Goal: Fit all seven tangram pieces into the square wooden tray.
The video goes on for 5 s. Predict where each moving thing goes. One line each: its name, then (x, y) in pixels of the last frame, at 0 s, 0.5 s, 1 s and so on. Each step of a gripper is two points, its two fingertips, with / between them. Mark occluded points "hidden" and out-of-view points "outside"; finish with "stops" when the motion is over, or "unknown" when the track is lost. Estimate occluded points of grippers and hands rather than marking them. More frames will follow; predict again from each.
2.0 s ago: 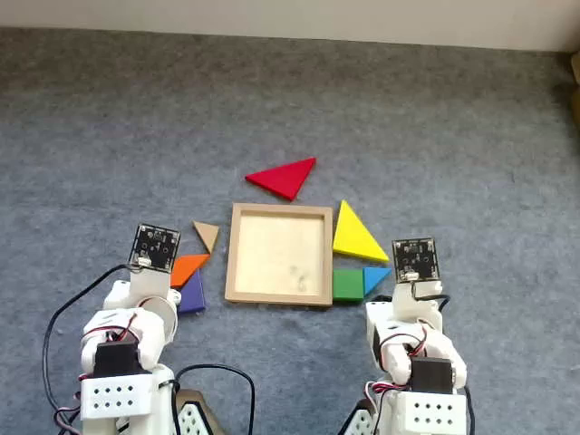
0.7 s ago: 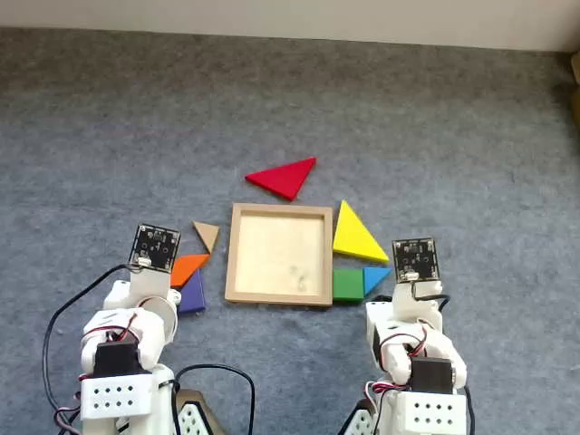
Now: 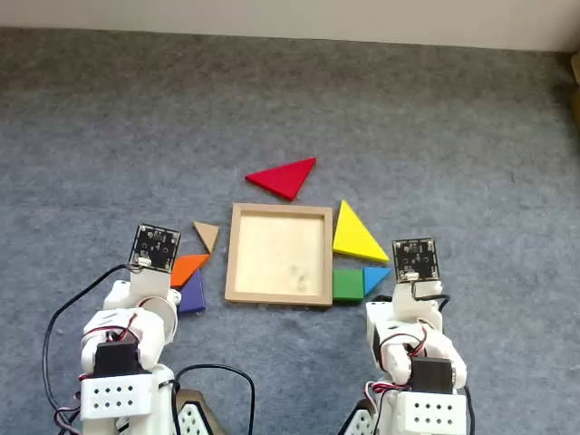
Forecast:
large yellow triangle: (356, 236) (356, 236) (356, 236) (356, 236) (356, 236) (356, 236) (356, 236) (356, 236) (363, 237) (372, 239) (375, 241)
right gripper: (399, 304)/(406, 304) (399, 304)/(406, 304) (399, 304)/(406, 304) (401, 302)/(408, 301) (413, 288)/(420, 288) (386, 254)/(394, 253) (353, 239)/(363, 236) (336, 248)/(360, 237) (341, 246)/(374, 235) (349, 243)/(383, 234) (353, 252)/(385, 234)

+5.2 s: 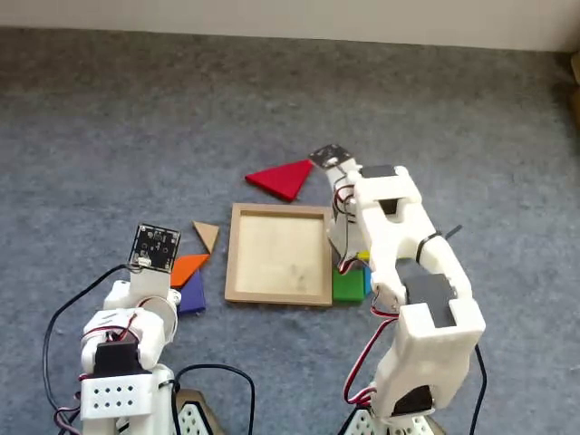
large yellow triangle: (375, 241) (384, 261) (387, 278) (388, 281) (395, 286) (405, 289) (407, 290) stops
small blue triangle: (373, 277) (374, 294) (374, 308) stops
right gripper: (353, 257)/(386, 235) (365, 257)/(395, 240) (371, 265)/(401, 250) (358, 269)/(395, 255) (370, 269)/(406, 256) (411, 265)/(442, 259) (407, 269)/(442, 267) (392, 274)/(434, 276) (376, 280)/(425, 285) stops

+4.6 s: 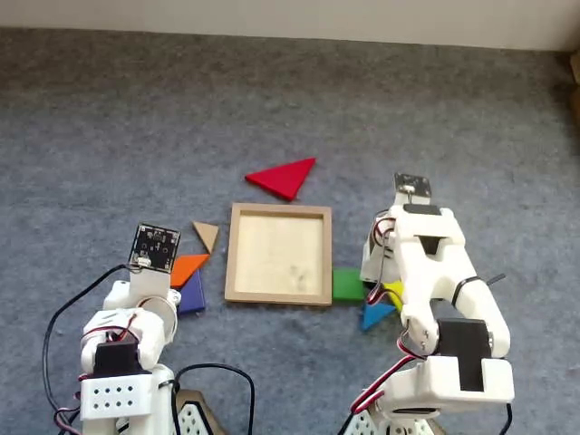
large yellow triangle: (410, 291) (411, 290) (411, 290) (412, 274) (368, 261) (331, 251) (322, 255) (313, 258) (307, 258) stops
right gripper: (374, 280)/(423, 287) (378, 278)/(423, 287) (382, 279)/(424, 287) (382, 266)/(425, 272) (338, 256)/(380, 256) (300, 248)/(343, 245) (291, 254)/(334, 249) (283, 259)/(324, 253) (273, 264)/(318, 251) (278, 265)/(324, 250) (305, 262)/(347, 251)

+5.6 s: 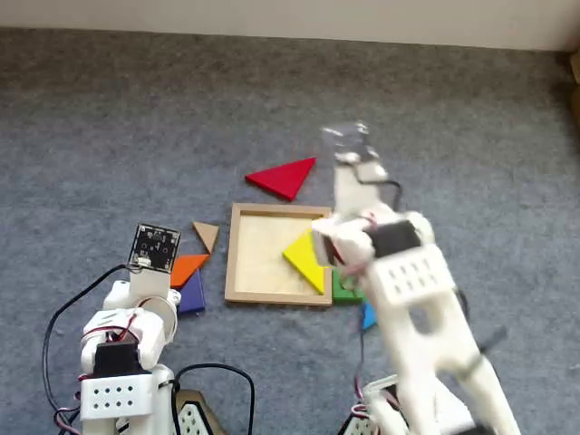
left gripper: (158, 295)/(150, 294) (158, 295)/(150, 294) (161, 295)/(154, 294) (161, 290)/(154, 288) (159, 283)/(152, 280) (158, 275)/(150, 273) (207, 217)/(199, 212) (260, 203)/(246, 188) (286, 199)/(265, 175) (291, 203)/(267, 171) (292, 202)/(268, 169)
right gripper: (337, 258)/(374, 252) (384, 286)/(406, 284) (384, 301)/(400, 300) (386, 304)/(399, 302) (388, 303)/(400, 302) (391, 302)/(401, 301) (396, 299)/(404, 299) stops

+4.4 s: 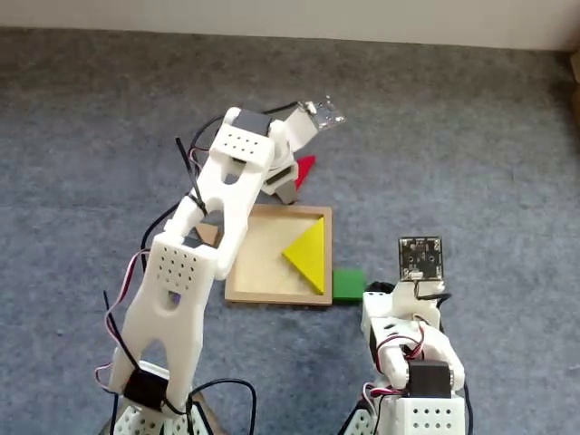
large red triangle: (284, 176) (284, 175) (284, 174) (284, 175) (284, 175) (284, 175) (284, 175) (266, 173) (247, 170) (239, 168) (236, 166)
left gripper: (291, 203)/(266, 171) (291, 202)/(268, 170) (288, 203)/(268, 169) (289, 203)/(269, 168) (302, 203)/(271, 165) (299, 208)/(269, 169) (297, 207)/(270, 169) (276, 197)/(254, 167) (256, 187)/(238, 164) (246, 173)/(227, 158) (246, 163)/(221, 152)

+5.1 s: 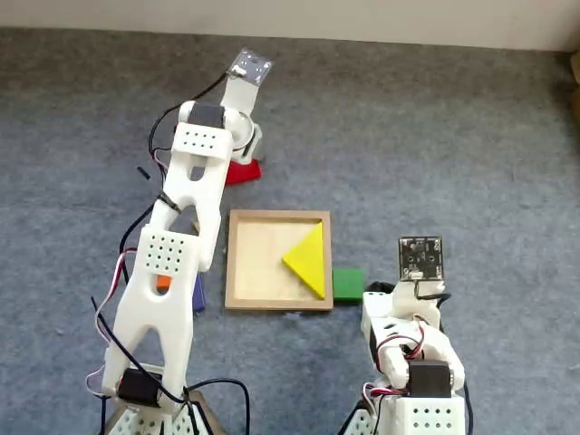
large red triangle: (236, 166) (224, 179) (220, 183) (218, 184) (217, 184) (222, 182) (225, 179) (220, 180) (216, 181) stops
left gripper: (247, 165)/(220, 154) (249, 187)/(211, 163) (245, 189)/(202, 162) (237, 204)/(198, 170) (234, 214)/(199, 175) (233, 209)/(206, 176) (234, 202)/(210, 175) (248, 195)/(204, 171) (253, 185)/(202, 167) (252, 188)/(205, 166) (246, 187)/(207, 165)

